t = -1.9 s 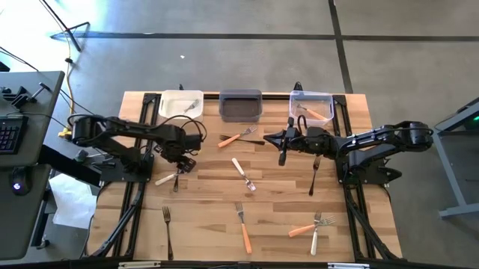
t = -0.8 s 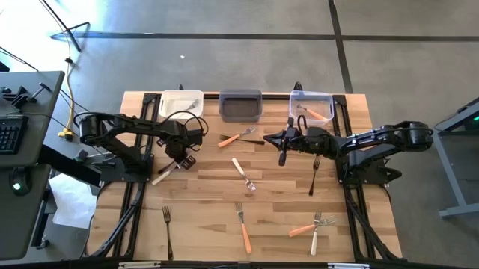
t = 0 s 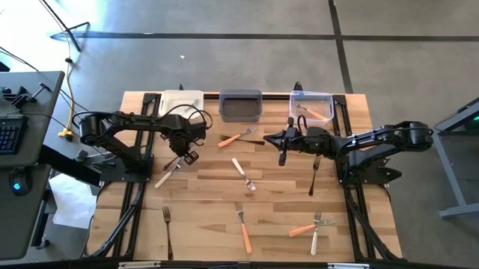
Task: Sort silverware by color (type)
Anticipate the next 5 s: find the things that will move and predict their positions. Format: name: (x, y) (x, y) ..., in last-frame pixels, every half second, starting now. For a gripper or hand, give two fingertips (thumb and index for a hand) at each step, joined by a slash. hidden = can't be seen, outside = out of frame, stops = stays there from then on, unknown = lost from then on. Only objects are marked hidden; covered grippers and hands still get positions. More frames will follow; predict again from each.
black fork: (177, 157) (185, 151) (185, 152) (184, 153) (198, 141) (222, 121) (239, 108) (245, 107) (244, 108) (242, 110) (238, 111)
hand on the left: outside outside outside outside outside outside outside (209, 262)/(205, 256) (209, 259)/(205, 251) (210, 258)/(207, 250) (211, 255)/(213, 246)
robot's left gripper: (181, 153)/(181, 153) (188, 147)/(188, 147) (188, 147)/(188, 148) (190, 150)/(190, 150) (192, 150)/(192, 150) (224, 128)/(224, 128) (241, 97)/(241, 97) (242, 105)/(242, 105) (240, 108)/(240, 108) (239, 110)/(240, 111) (239, 106)/(241, 111)

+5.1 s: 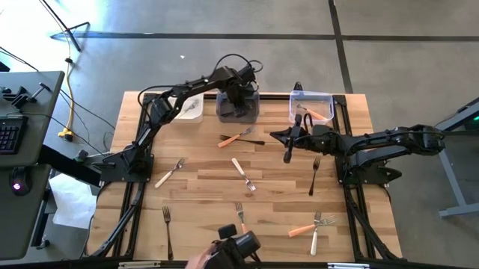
hand on the left: (212, 255)/(214, 245) (222, 264)/(228, 253) (241, 266)/(249, 257) outside outside outside outside outside outside outside outside
robot's left gripper: (239, 103)/(241, 109) (254, 97)/(255, 99) (272, 97)/(273, 98) (271, 99)/(272, 100) (242, 117)/(242, 118) (225, 123)/(225, 123) (217, 116)/(217, 116) (213, 114)/(213, 114) stops
robot's right gripper: (270, 134)/(270, 134) (271, 137)/(271, 137) (271, 143)/(271, 143) (277, 148)/(277, 148) (272, 145)/(272, 145) (269, 149)/(271, 145) (286, 174)/(294, 169) (303, 186)/(313, 184) (273, 175)/(281, 172) (247, 183)/(254, 178) (240, 174)/(245, 169)

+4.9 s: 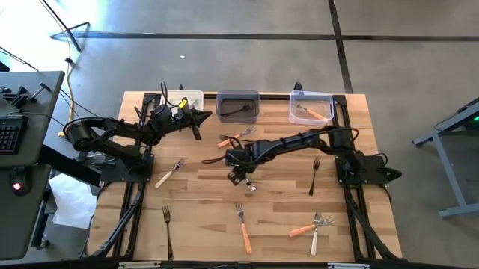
white-handled fork: (243, 174) (243, 174) (243, 174) (243, 174) (243, 175) (242, 176) (233, 168) (223, 160) (217, 155) (216, 154) (211, 151)
robot's left gripper: (212, 112)/(212, 112) (219, 127)/(219, 127) (233, 157)/(233, 158) (242, 172)/(238, 178) (247, 173)/(243, 179) (241, 174)/(241, 175) (231, 157)/(231, 157) (223, 154)/(222, 156) (224, 156)/(222, 161) (222, 156)/(221, 157) (218, 153)/(218, 154)
robot's right gripper: (240, 174)/(246, 169) (249, 171)/(252, 166) (263, 151)/(263, 150) (271, 120)/(271, 120) stops

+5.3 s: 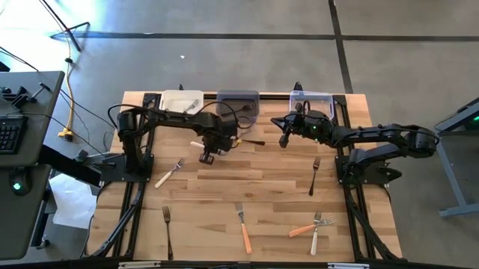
white-handled fork: (208, 149) (199, 136) (190, 123) (183, 112) (183, 112) (183, 111) hidden hidden hidden hidden hidden
robot's left gripper: (214, 150)/(214, 150) (199, 117)/(199, 117) (189, 98)/(189, 98) (188, 109)/(188, 109) (186, 105)/(188, 108) (198, 101)/(199, 105) (225, 124)/(228, 130) (239, 127)/(241, 135) (239, 129)/(241, 135) (238, 131)/(240, 137) (241, 130)/(242, 131)

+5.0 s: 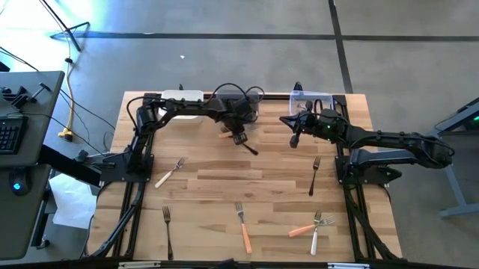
orange-handled fork: (238, 132) (248, 154) (255, 165) (259, 168) (261, 169) (261, 169) (261, 168) (260, 167) (259, 167) (259, 167) (264, 164)
robot's left gripper: (241, 130)/(242, 131) (249, 152)/(249, 153) (260, 161)/(261, 161) (263, 164)/(265, 167) (259, 164)/(260, 167) (248, 154)/(248, 154) (230, 134)/(230, 134) (226, 125)/(226, 125) (222, 115)/(222, 115) (223, 117)/(223, 117) (216, 114)/(216, 114)
robot's right gripper: (280, 118)/(280, 118) (280, 118)/(280, 118) (279, 122)/(279, 122) (278, 130)/(278, 130) (279, 148)/(279, 148) (273, 164)/(273, 164) (274, 159)/(274, 159) (269, 140)/(269, 140) (264, 154)/(265, 154) (258, 160)/(265, 160) (266, 159)/(270, 158)

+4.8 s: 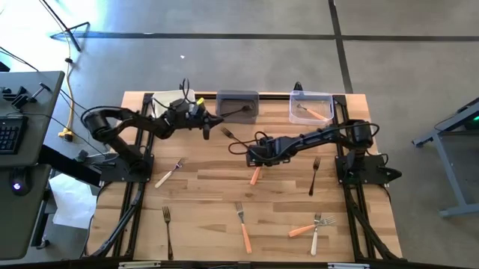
orange-handled fork: (259, 167) (271, 160) (283, 153) (302, 126) (311, 111) stops
robot's left gripper: (224, 119)/(224, 119) (195, 107)/(195, 107) (188, 109)/(188, 109) (195, 110)/(195, 110) (195, 111)/(195, 111) (194, 107)/(194, 107) (194, 108)/(194, 108) (191, 110)/(191, 110) (197, 102)/(197, 102) (198, 100)/(198, 100) (186, 130)/(186, 130)
robot's right gripper: (261, 161)/(268, 160) (271, 154)/(272, 154) (277, 148)/(277, 148) (291, 120)/(291, 119) (306, 100)/(306, 99) (305, 103)/(305, 102) (304, 107)/(305, 106) (305, 107)/(309, 102) (300, 105)/(300, 105) (296, 106)/(296, 106) (283, 106)/(283, 106)

